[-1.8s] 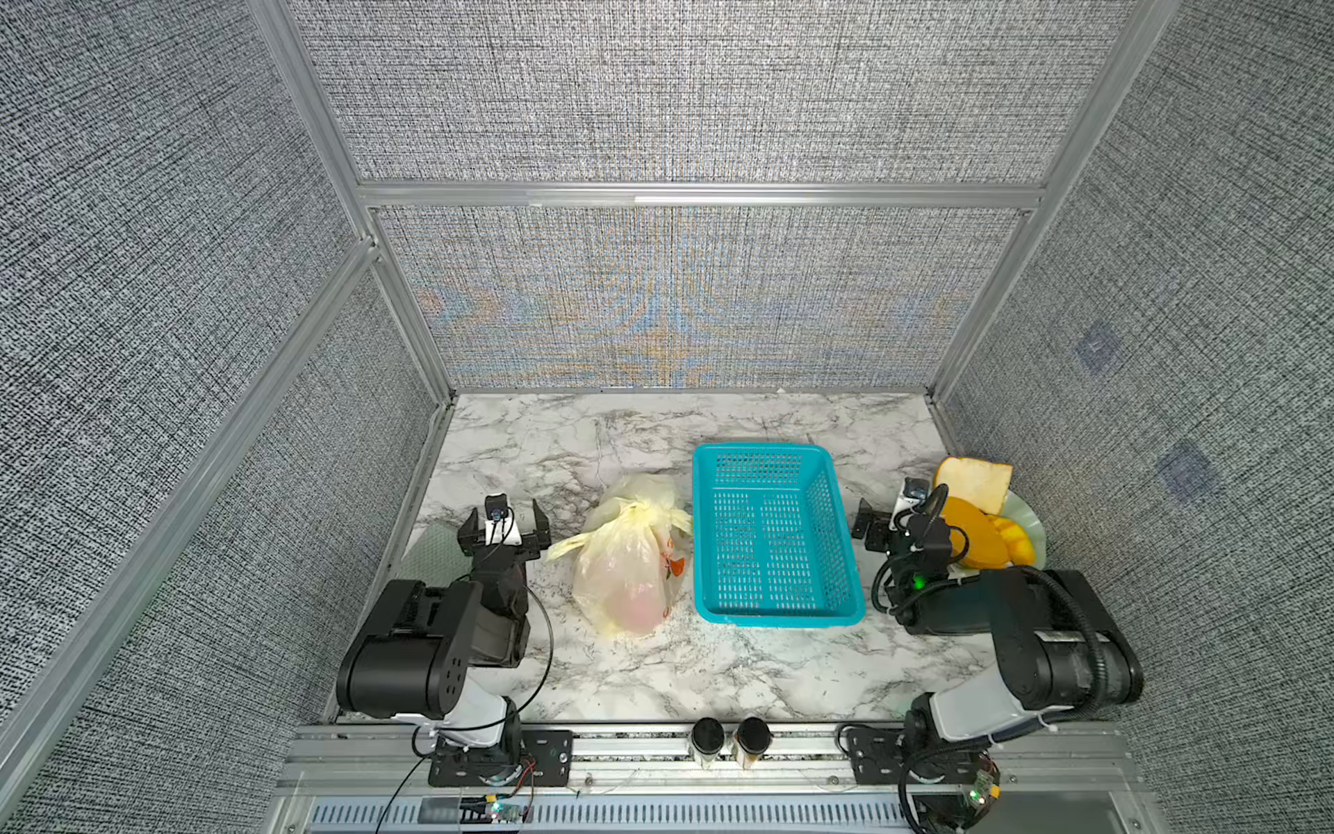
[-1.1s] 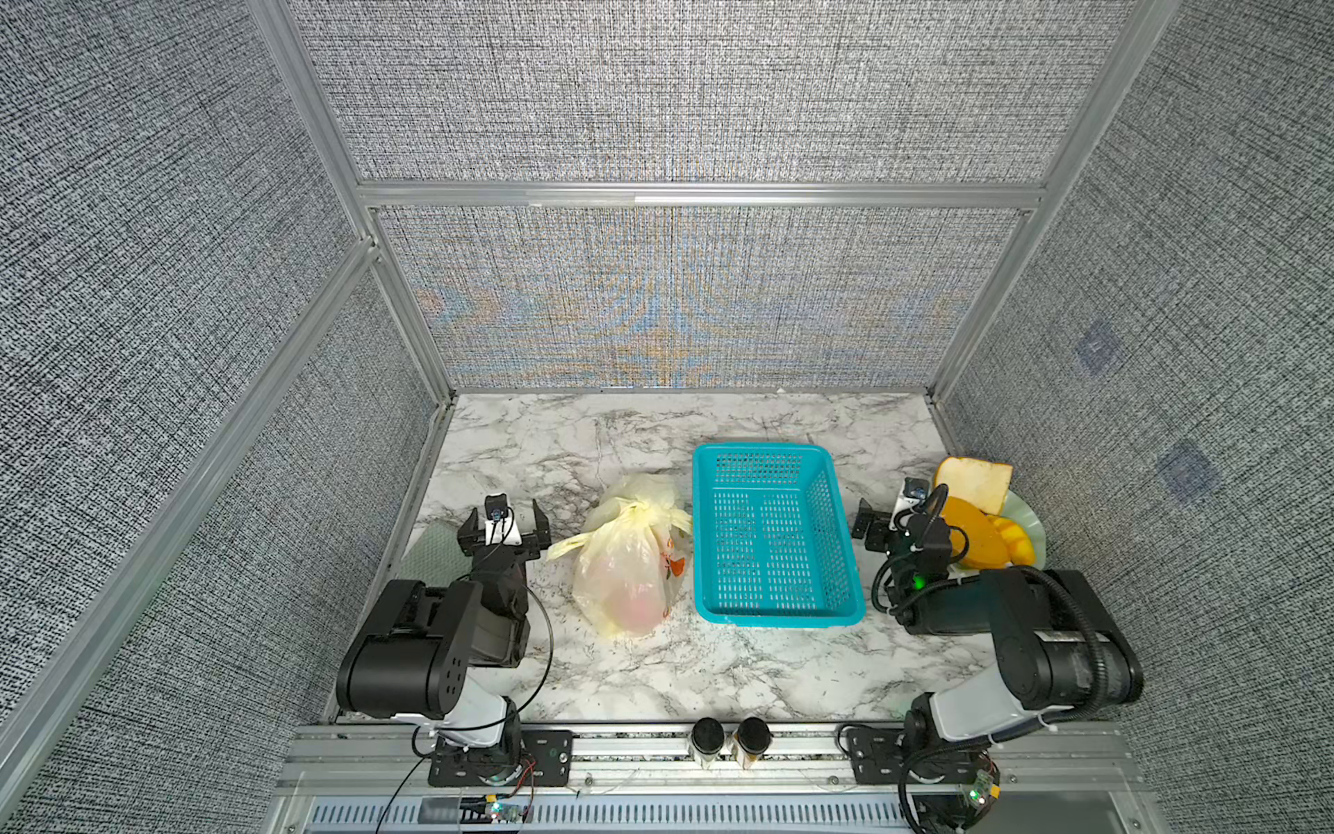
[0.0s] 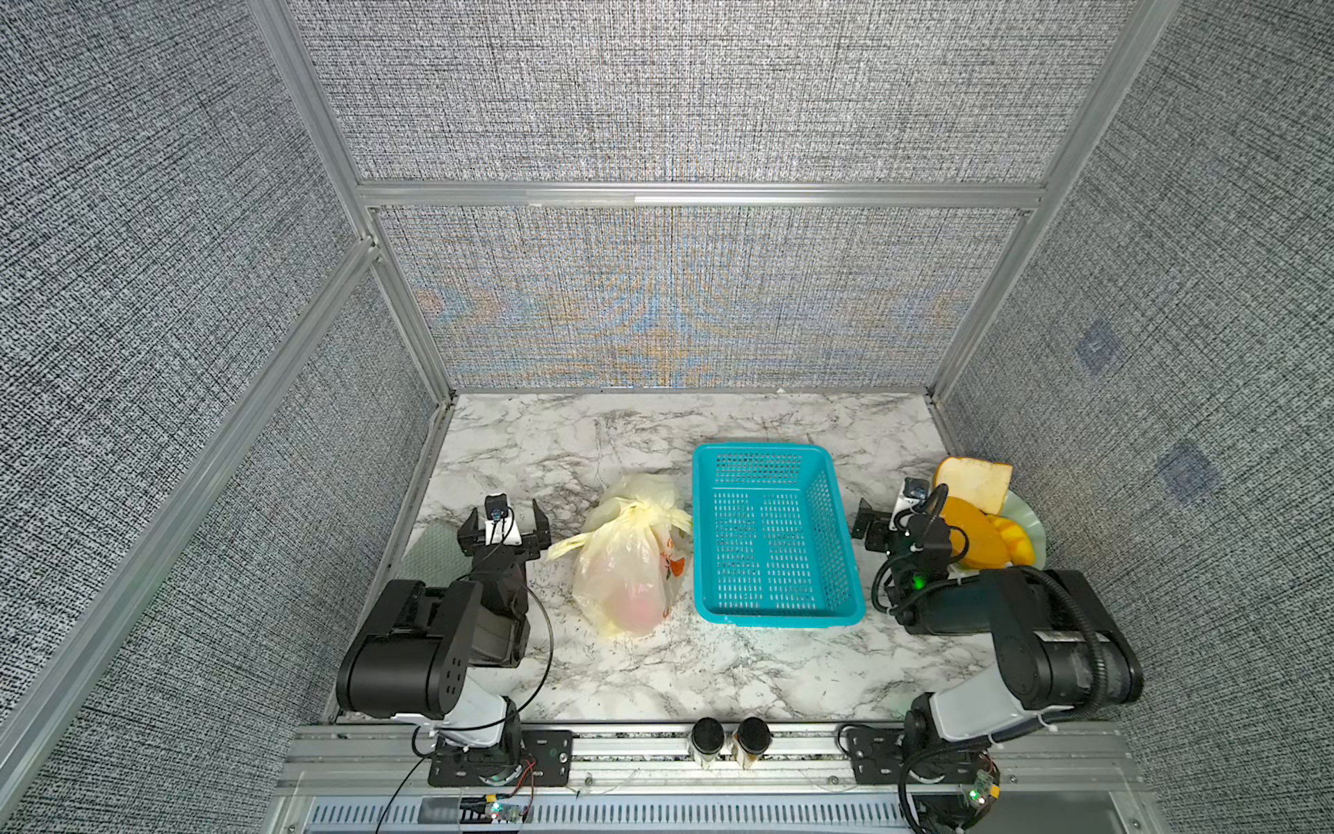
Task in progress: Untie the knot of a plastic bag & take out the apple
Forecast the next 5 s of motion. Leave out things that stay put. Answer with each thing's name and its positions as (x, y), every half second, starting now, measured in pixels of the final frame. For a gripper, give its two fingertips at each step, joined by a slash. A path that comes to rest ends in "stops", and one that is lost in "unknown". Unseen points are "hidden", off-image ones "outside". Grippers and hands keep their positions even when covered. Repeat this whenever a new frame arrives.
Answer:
robot's left gripper: (478, 511)/(532, 503) (478, 511)/(532, 503) (478, 511)/(532, 503) (478, 511)/(532, 503) (478, 511)/(532, 503) (478, 511)/(532, 503) (478, 511)/(532, 503) (479, 510)/(530, 503) (450, 463)/(490, 453) (529, 431)/(558, 431) (598, 508)/(625, 509)
robot's right gripper: (863, 501)/(914, 509) (863, 501)/(914, 509) (863, 501)/(914, 509) (863, 501)/(914, 509) (863, 501)/(914, 509) (863, 501)/(914, 509) (863, 501)/(914, 509) (863, 501)/(914, 509) (873, 475)/(923, 481) (821, 453)/(855, 453) (834, 531)/(873, 536)

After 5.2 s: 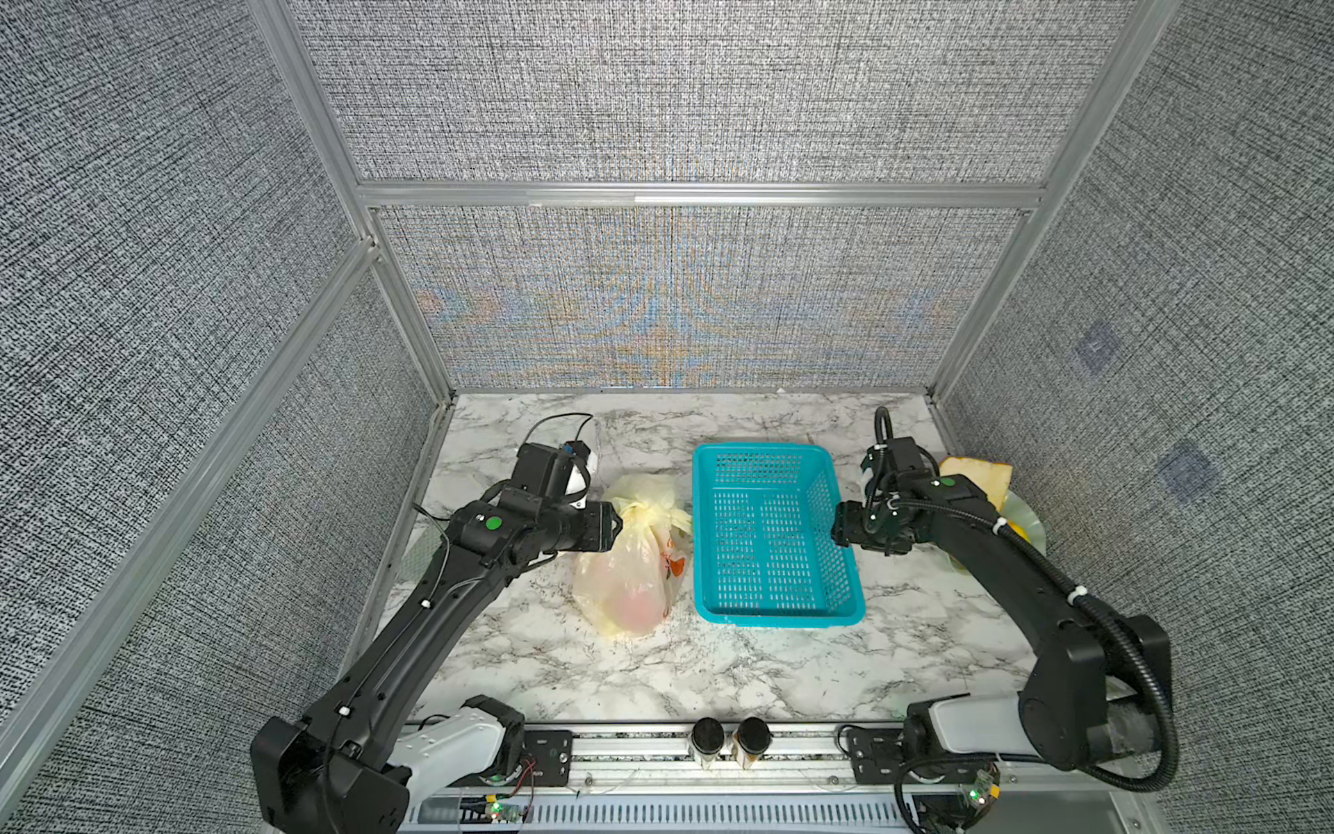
pale yellow plastic bag: (630, 555) (630, 555) (630, 556) (631, 558) (634, 560) (627, 548) (609, 543) (606, 552) stops
teal plastic basket: (775, 534) (801, 530) stops
robot's left gripper: (594, 524)/(622, 524) (597, 531)/(624, 531) (599, 515)/(628, 518) (605, 528)/(628, 531) (623, 534)/(628, 535) (590, 521)/(591, 521) (554, 510)/(554, 510) (584, 509)/(602, 512) (601, 504)/(628, 508) (584, 529)/(607, 531) (591, 544)/(592, 544)
robot's right gripper: (833, 535)/(868, 540) (862, 527)/(886, 532) (801, 459)/(830, 458) (649, 490)/(674, 483) (652, 509)/(653, 509) (677, 481)/(678, 481) (696, 484)/(708, 482) (635, 492)/(660, 479) (643, 510)/(658, 504) (630, 509)/(653, 500) (631, 512)/(632, 512)

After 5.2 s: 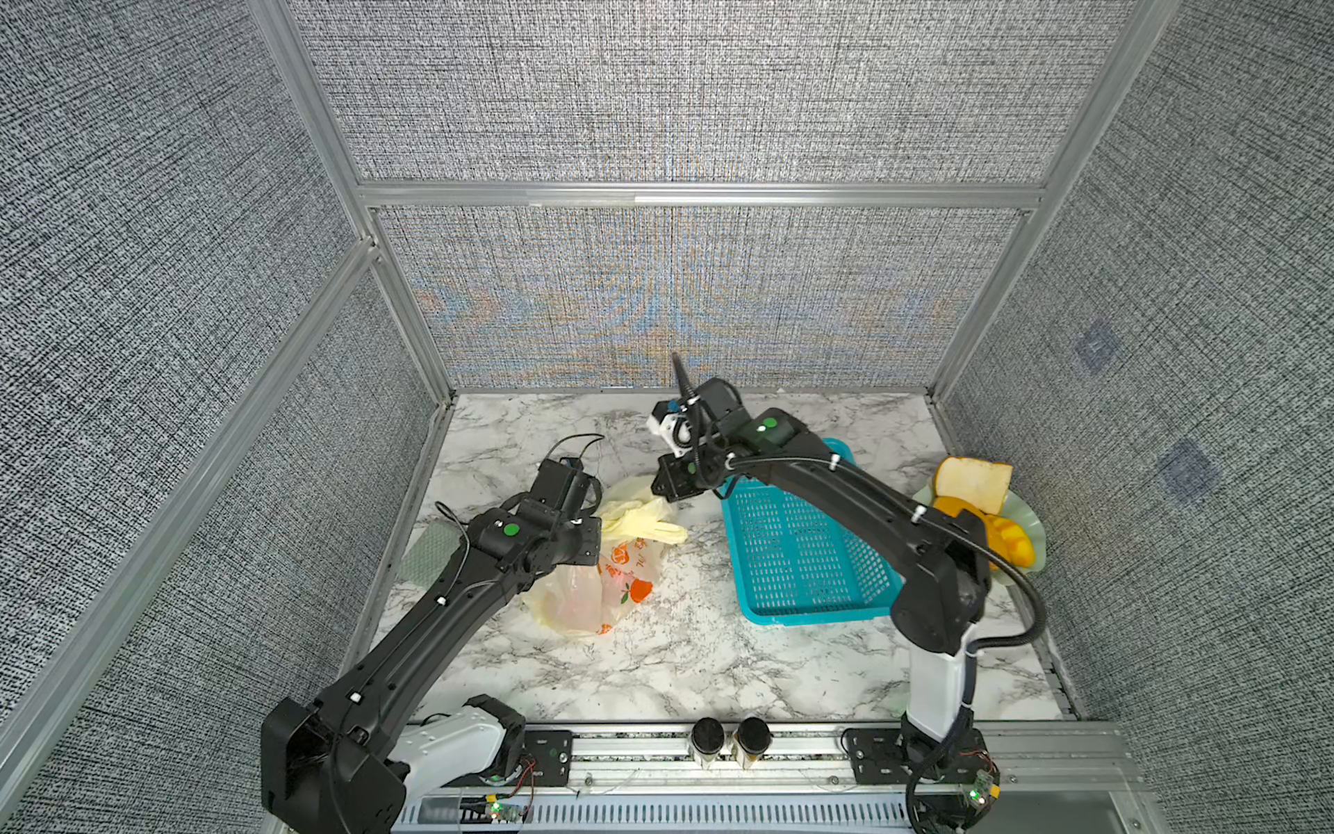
pale yellow plastic bag: (598, 559) (601, 541) (610, 529) (615, 527) (618, 529) (621, 527) (618, 529) (625, 538) (634, 548) (644, 559) (630, 555)
robot's left gripper: (582, 537)/(582, 537) (563, 504)/(564, 504) (614, 483)/(614, 483) (619, 487)/(619, 487) (614, 490)/(614, 490) (584, 500)/(586, 500) (587, 484)/(609, 490) (631, 468)/(635, 469) (673, 538)/(674, 539) (644, 573)/(644, 573) (617, 566)/(618, 566)
robot's right gripper: (654, 489)/(655, 489) (678, 474)/(695, 469) (626, 486)/(651, 475) (647, 474)/(673, 465) (685, 477)/(686, 477) (752, 467)/(759, 467) (640, 478)/(651, 470) (665, 543)/(673, 538) (674, 539)/(685, 535) (662, 497)/(676, 493) (642, 539)/(649, 535)

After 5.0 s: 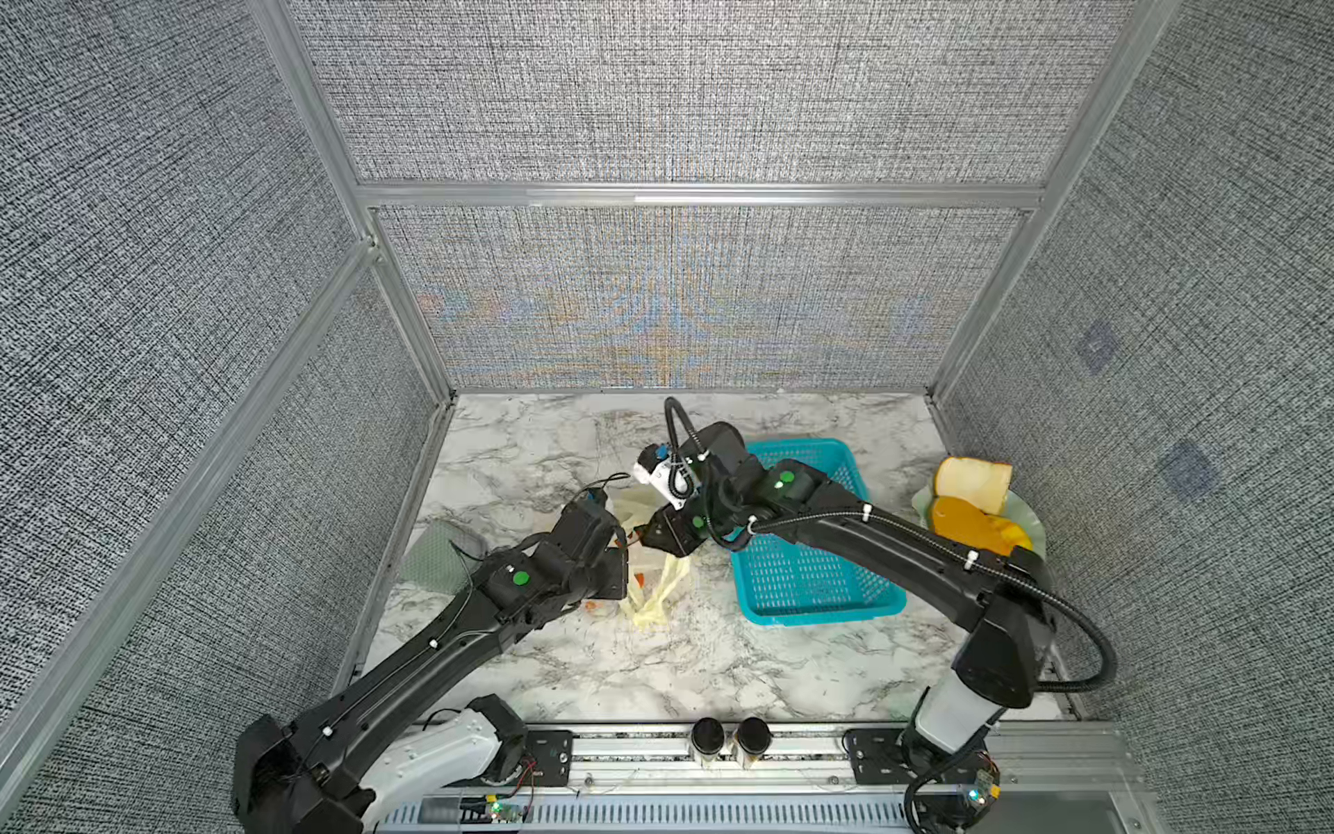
robot's left gripper: (617, 566)/(618, 566) (611, 564)/(613, 564) (608, 522)/(628, 522) (596, 507)/(621, 508) (596, 520)/(620, 521) (600, 515)/(621, 517) (591, 504)/(618, 510) (610, 506)/(629, 512) (652, 512)/(657, 514) (597, 558)/(604, 559) (571, 554)/(580, 554)
robot's right gripper: (642, 539)/(649, 535) (646, 537)/(652, 534) (632, 505)/(649, 498) (651, 536)/(665, 531) (660, 566)/(673, 560) (631, 535)/(632, 535) (588, 480)/(588, 480) (671, 494)/(674, 493) (658, 525)/(660, 524) (657, 529)/(660, 528) (694, 513)/(700, 511)

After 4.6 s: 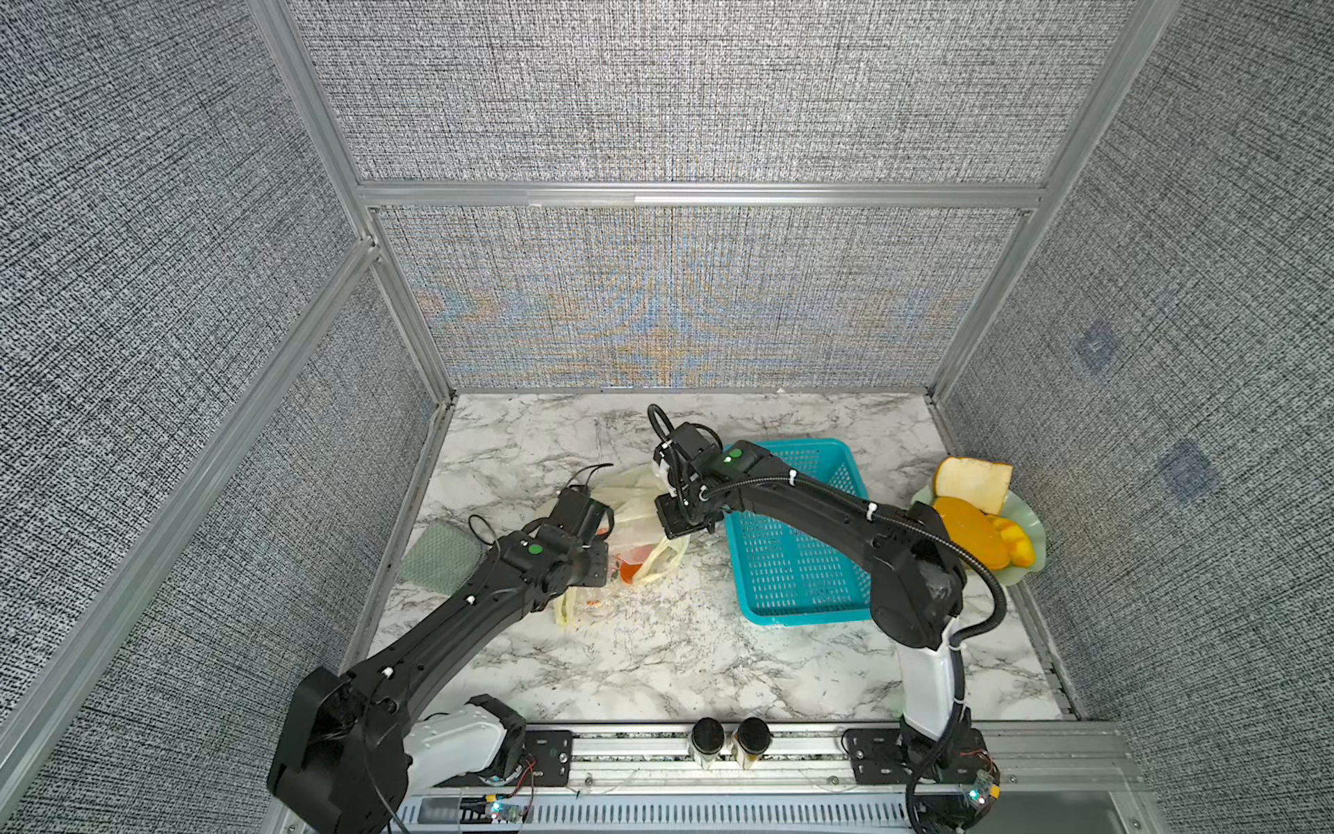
pale yellow plastic bag: (621, 540) (624, 538) (627, 536) (627, 536) (629, 522) (636, 507) (631, 510) (627, 514) (624, 511) stops
robot's left gripper: (584, 561)/(591, 561) (572, 544)/(583, 543) (580, 517)/(599, 515) (583, 519)/(602, 517) (582, 519)/(601, 516) (576, 488)/(595, 486) (583, 470)/(595, 470) (585, 485)/(601, 485) (604, 454)/(605, 454) (697, 471)/(698, 472) (619, 506)/(619, 506)
robot's right gripper: (667, 527)/(670, 526) (680, 505)/(691, 502) (665, 512)/(680, 492) (646, 506)/(659, 480) (619, 469)/(620, 467) (652, 432)/(652, 432) (625, 396)/(626, 397) (602, 445)/(608, 445) (680, 422)/(689, 419) (654, 502)/(657, 502) (630, 473)/(636, 473)

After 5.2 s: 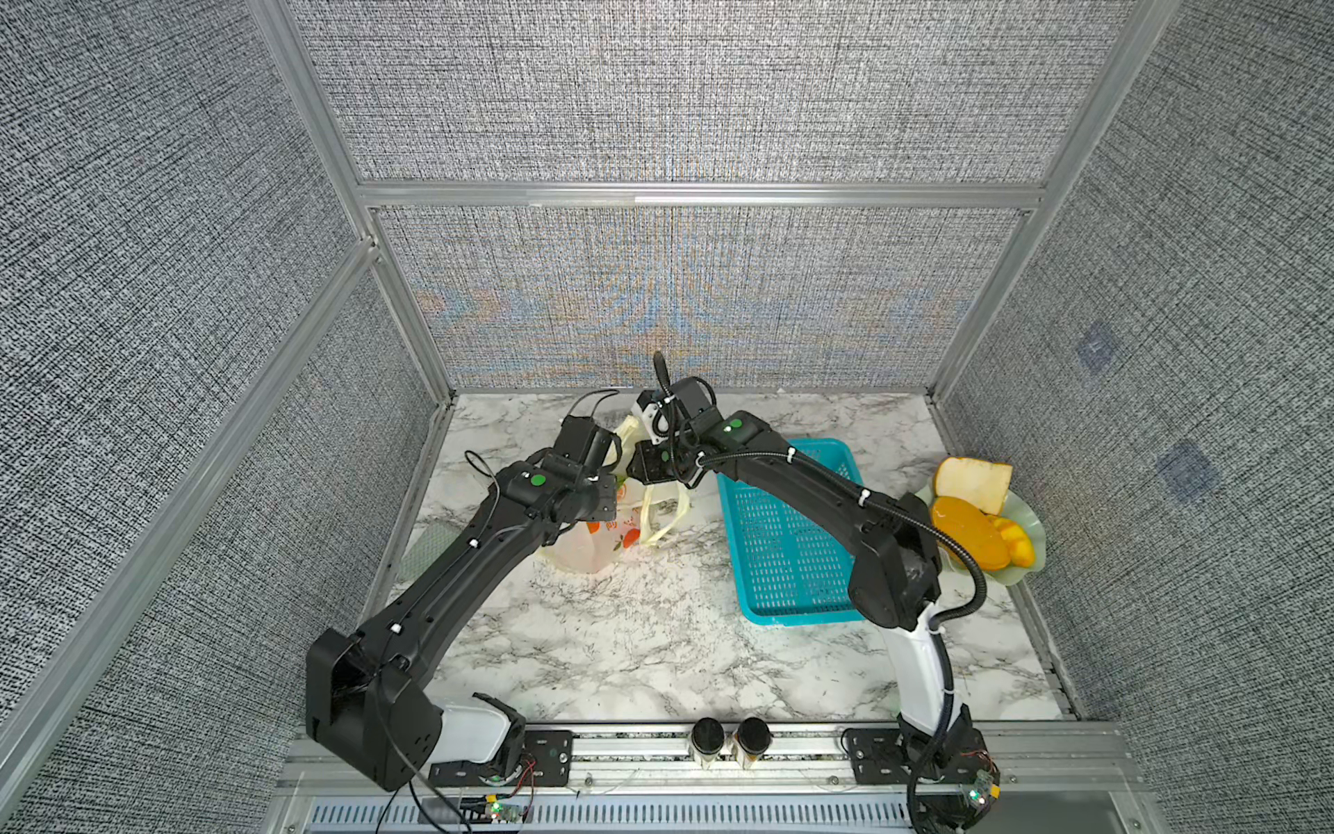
robot's left gripper: (595, 497)/(595, 497) (595, 472)/(595, 472) (570, 478)/(570, 478) (564, 525)/(564, 525) (578, 555)/(579, 555) (581, 546)/(582, 546) (583, 541)/(583, 541) (587, 544)/(587, 544) (596, 459)/(598, 458) (579, 410)/(604, 409) (601, 452)/(622, 453)
robot's right gripper: (629, 471)/(636, 470) (600, 461)/(609, 458) (644, 525)/(652, 521) (687, 542)/(695, 537) (609, 531)/(617, 525) (619, 556)/(629, 549) (612, 498)/(626, 492) (626, 435)/(651, 428) (630, 417)/(654, 407) (659, 499)/(687, 496) (640, 514)/(668, 519)

